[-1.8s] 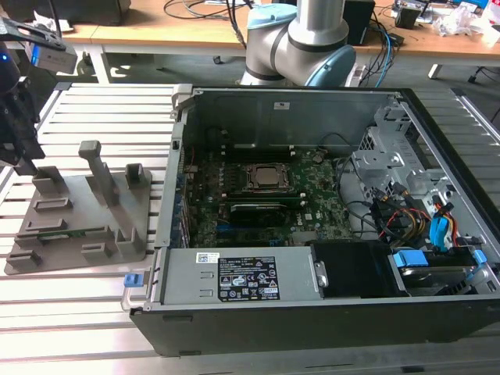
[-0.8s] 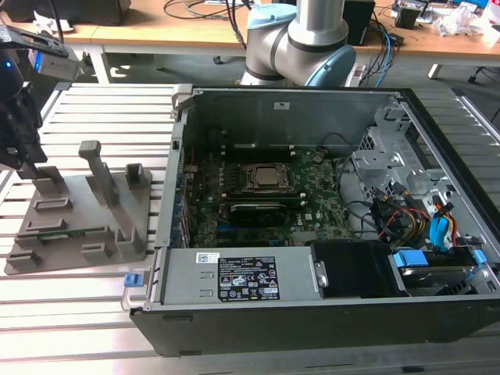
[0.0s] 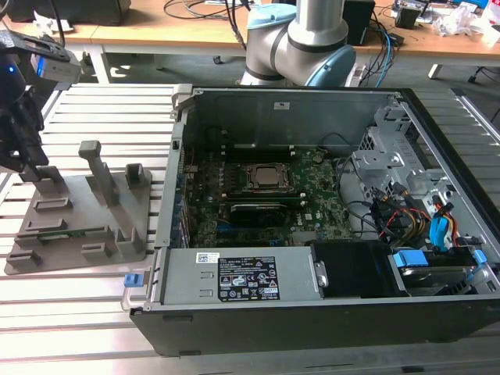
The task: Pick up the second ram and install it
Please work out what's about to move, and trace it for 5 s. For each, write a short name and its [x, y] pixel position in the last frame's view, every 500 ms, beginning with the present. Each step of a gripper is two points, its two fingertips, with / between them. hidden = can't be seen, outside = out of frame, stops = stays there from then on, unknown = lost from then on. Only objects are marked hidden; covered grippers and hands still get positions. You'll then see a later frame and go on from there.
black robot gripper: [32, 180]/[41, 164] [34, 184]/[44, 167] [36, 186]/[45, 170] [37, 188]/[47, 172] [39, 190]/[48, 174] [41, 192]/[50, 176] [43, 194]/[51, 178] [45, 198]/[53, 180] [46, 199]/[54, 182] [48, 202]/[56, 185] [49, 205]/[58, 188]

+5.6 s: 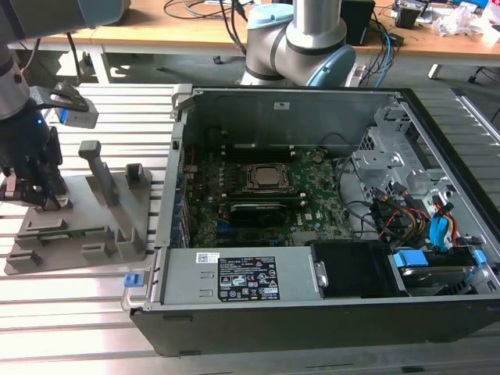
black robot gripper: [52, 210]/[60, 194] [54, 216]/[62, 200] [57, 222]/[64, 206] [58, 225]/[65, 208] [59, 227]/[66, 210] [60, 229]/[66, 212] [62, 233]/[68, 217] [63, 240]/[70, 223] [65, 242]/[71, 226] stops

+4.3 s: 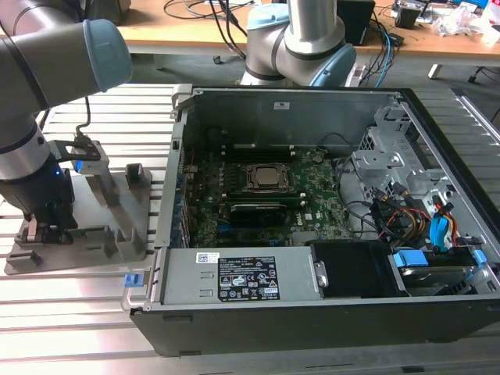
green RAM stick: [62, 236] [62, 236] [62, 236] [62, 236] [61, 235] [60, 233] [58, 231] [55, 227] [52, 223] [50, 220] [47, 216]
black robot gripper: [66, 243]/[71, 227] [66, 241]/[70, 229] [67, 240]/[70, 231] [67, 238]/[69, 233] [67, 237]/[68, 233] [66, 235]/[68, 231] [65, 233]/[67, 229] [62, 229]/[64, 225] [59, 225]/[61, 222] [57, 222]/[58, 219] [54, 218]/[56, 214]

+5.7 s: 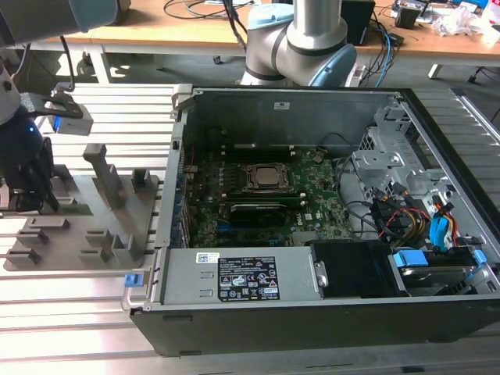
green RAM stick: [43, 210] [41, 207] [38, 204] [33, 197] [28, 190] [23, 183] [18, 176] [11, 168] [4, 159] [0, 149] [0, 138]
black robot gripper: [50, 212]/[52, 208] [47, 209]/[49, 205] [45, 207]/[47, 203] [39, 200]/[42, 196] [34, 193]/[36, 189] [29, 186]/[31, 182] [23, 179]/[26, 175] [18, 171]/[20, 167] [12, 162]/[14, 159] [5, 153]/[7, 149] [0, 141]/[1, 138]

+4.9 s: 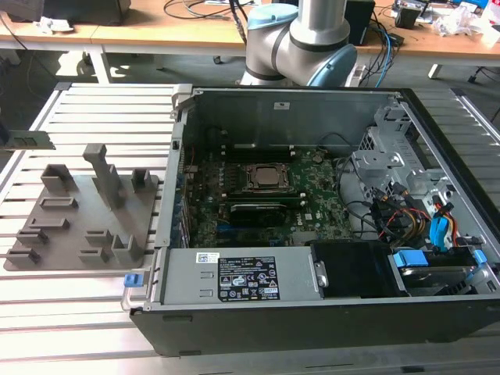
green RAM stick: [0, 140] [0, 129] [0, 122] [0, 123] [11, 123] [29, 123] [52, 123] [73, 122] [95, 122] [120, 122] [156, 122]
black robot gripper: [0, 144]/[1, 140] [0, 133]/[0, 129] [0, 126]/[0, 122] [4, 126]/[6, 122] [18, 126]/[20, 122] [36, 126]/[38, 122] [60, 126]/[62, 122] [81, 126]/[83, 122] [103, 126]/[105, 122] [129, 126]/[130, 122] [165, 126]/[166, 122]

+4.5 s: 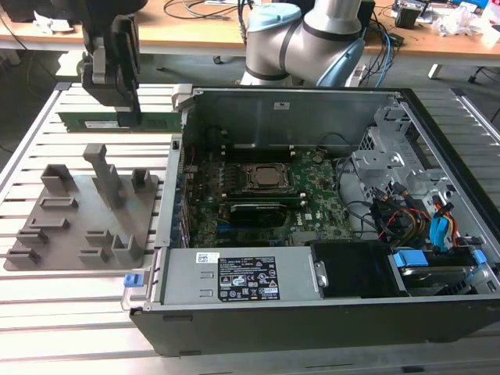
green RAM stick: [120, 122] [156, 122] [186, 123] [204, 123] [223, 123] [239, 123] [251, 124] [263, 125] [276, 126] [281, 128] [284, 129]
black robot gripper: [129, 126]/[130, 122] [165, 126]/[166, 122] [194, 127]/[194, 123] [213, 127]/[213, 123] [232, 127]/[232, 123] [249, 127]/[249, 123] [261, 128]/[261, 124] [273, 129]/[273, 125] [285, 130]/[285, 126] [290, 132]/[290, 128] [293, 132]/[293, 129]

